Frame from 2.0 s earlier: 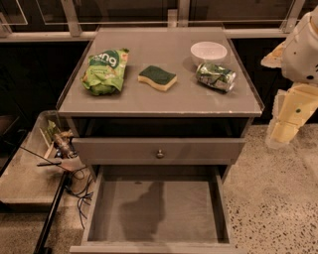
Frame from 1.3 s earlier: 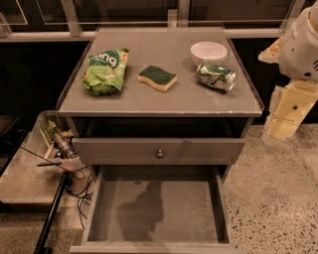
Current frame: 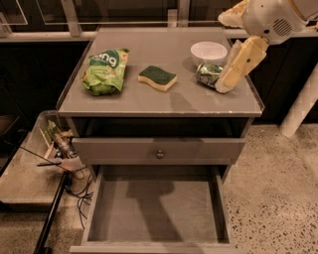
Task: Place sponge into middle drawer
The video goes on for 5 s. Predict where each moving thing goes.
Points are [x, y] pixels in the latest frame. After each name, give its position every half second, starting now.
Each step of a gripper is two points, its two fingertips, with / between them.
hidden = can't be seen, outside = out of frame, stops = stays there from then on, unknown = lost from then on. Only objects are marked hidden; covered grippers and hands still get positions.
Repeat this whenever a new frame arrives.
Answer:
robot gripper: [221, 89]/[220, 18] [217, 89]/[217, 20] [206, 91]/[209, 26] [192, 92]/[201, 36] [178, 95]/[190, 45] [167, 97]/[179, 49] [156, 98]/[167, 52] [155, 98]/[168, 56] [156, 100]/[170, 61] [151, 96]/[167, 60] [149, 92]/[166, 58]

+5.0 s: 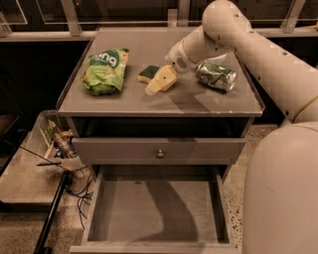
green and yellow sponge: [158, 78] [157, 79] [155, 81] [155, 79] [156, 79] [160, 78] [164, 73] [172, 72] [182, 83] [193, 101] [197, 107]
robot gripper: [149, 92]/[166, 58] [149, 89]/[161, 64] [151, 86]/[157, 69] [151, 84]/[157, 69] [151, 83]/[157, 68] [155, 82]/[161, 67] [160, 78]/[166, 62] [168, 78]/[175, 59] [178, 90]/[186, 69] [188, 108]/[197, 86] [192, 115]/[201, 92]

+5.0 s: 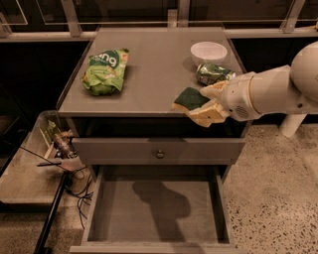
green and yellow sponge: [197, 107] [191, 127] [186, 145] [181, 162] [179, 172] [175, 178] [172, 181] [171, 184] [169, 190] [168, 195] [165, 200]
robot gripper: [192, 115]/[201, 92] [185, 135]/[194, 111] [180, 153]/[189, 130] [176, 170]/[184, 147] [174, 180]/[183, 158] [170, 186]/[177, 164] [167, 189]/[175, 167] [167, 192]/[174, 172] [165, 197]/[173, 178] [164, 202]/[172, 184] [162, 208]/[169, 190]

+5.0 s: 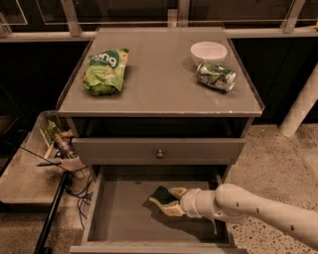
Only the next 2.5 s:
green and yellow sponge: [165, 200] [165, 203] [164, 203] [165, 204] [165, 206] [166, 208]
robot gripper: [162, 208]/[169, 190] [162, 210]/[169, 193] [162, 210]/[168, 193] [161, 213]/[170, 193] [160, 221]/[173, 190] [158, 226]/[175, 189]

